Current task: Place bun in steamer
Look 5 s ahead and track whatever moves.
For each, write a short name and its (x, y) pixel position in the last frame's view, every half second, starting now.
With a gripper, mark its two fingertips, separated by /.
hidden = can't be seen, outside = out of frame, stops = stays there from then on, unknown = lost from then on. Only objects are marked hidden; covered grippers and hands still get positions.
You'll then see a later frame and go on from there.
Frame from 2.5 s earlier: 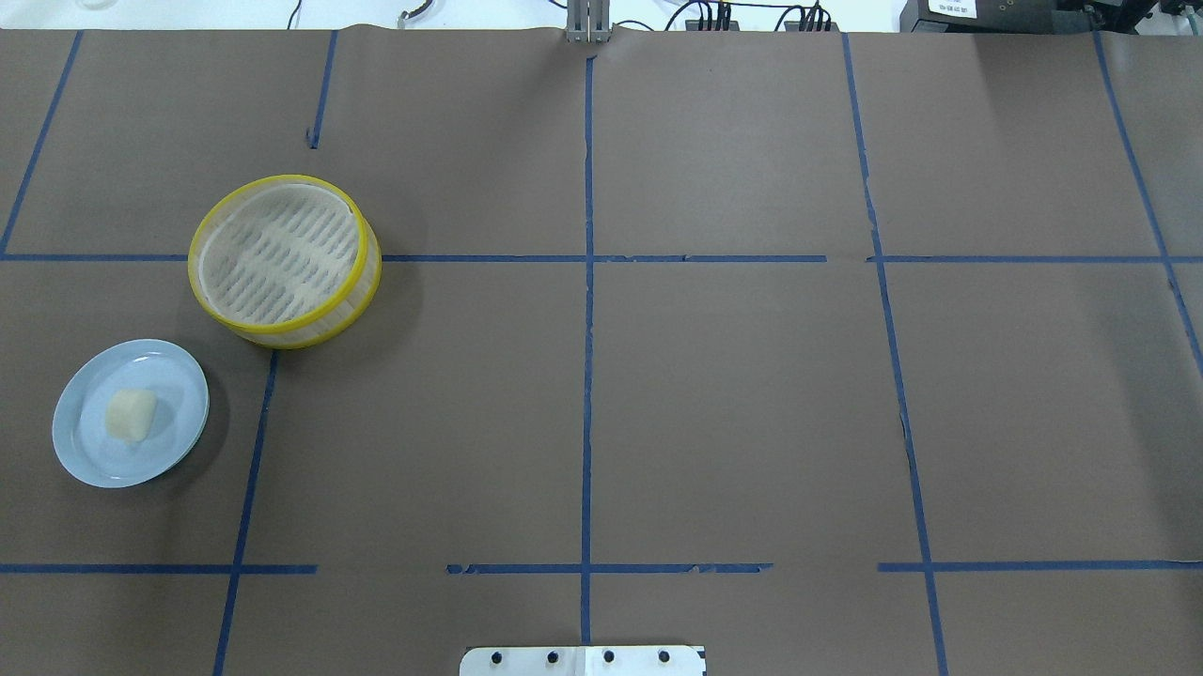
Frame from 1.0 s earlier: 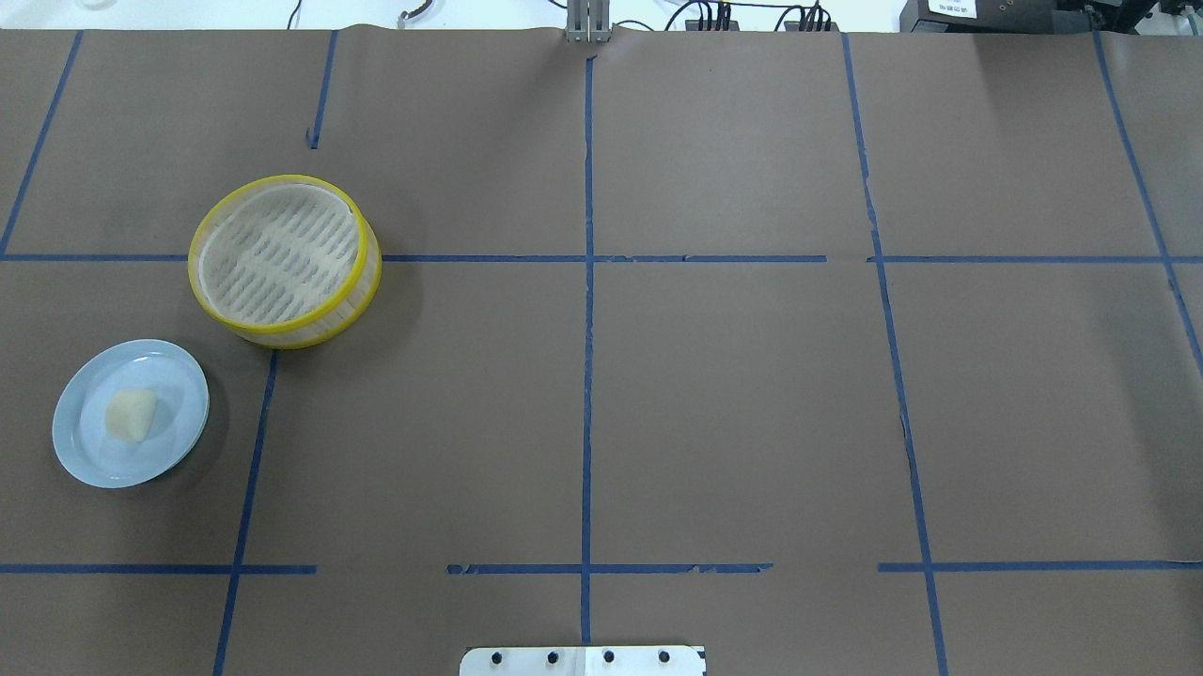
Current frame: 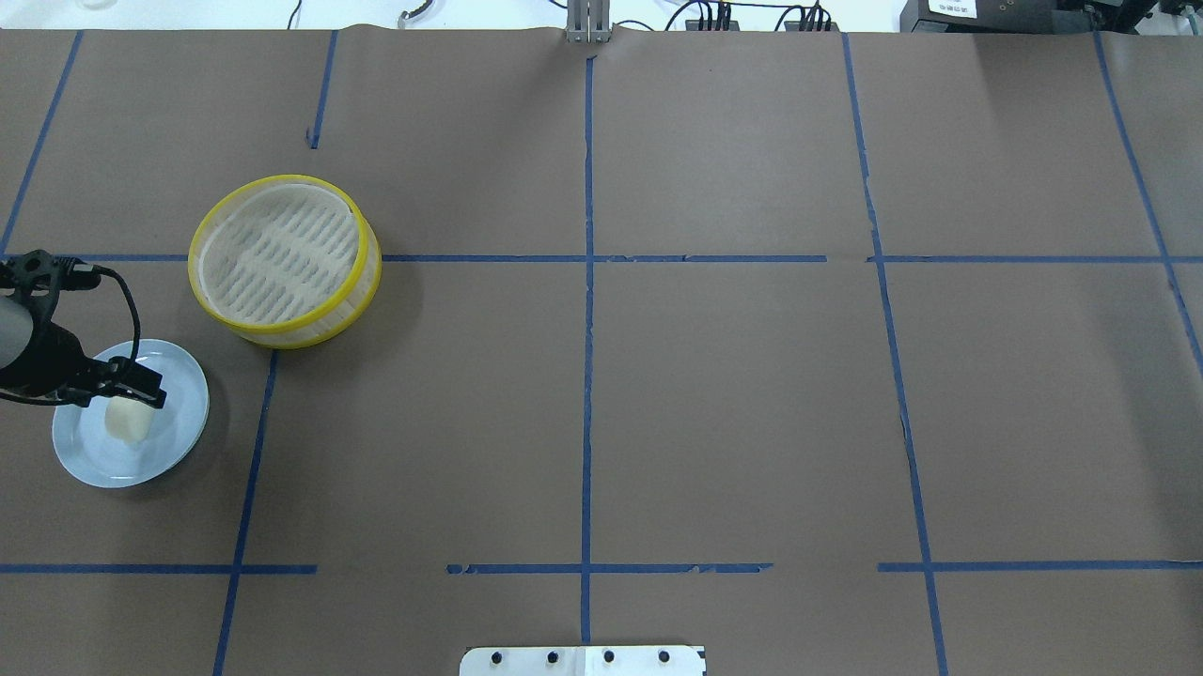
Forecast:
white bun: (130, 415) (130, 415) (130, 415) (130, 416) (130, 417) (163, 368) (198, 316) (233, 269) (257, 269) (273, 269) (278, 268)
robot's left gripper: (88, 399)/(157, 400) (83, 424)/(151, 425) (93, 416)/(157, 418) (104, 415)/(161, 417) (115, 416)/(157, 418) (130, 413)/(151, 413) (150, 345)/(169, 345) (232, 269)/(252, 268) (264, 264)/(283, 264) (269, 271)/(288, 271) (275, 265)/(295, 264)

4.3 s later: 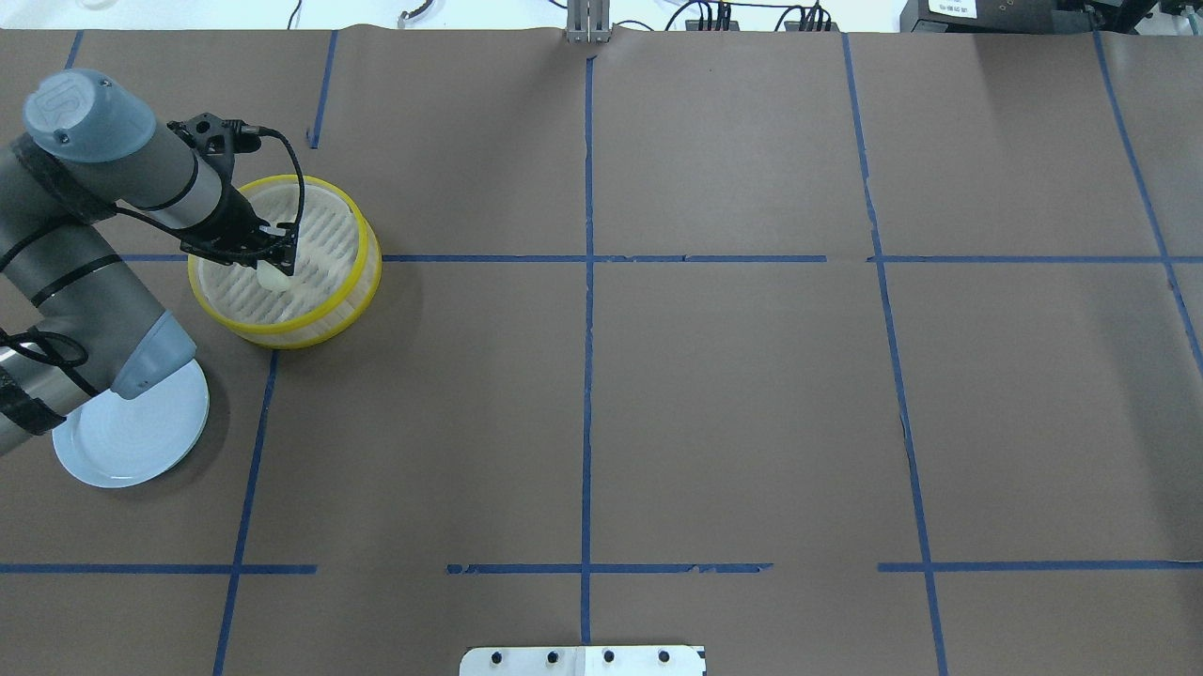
robot's left gripper: (268, 271)/(287, 271) (274, 267)/(293, 267) (275, 266)/(297, 266) (274, 269)/(298, 269) (249, 258)/(303, 257) (140, 195)/(211, 195) outside outside outside outside outside

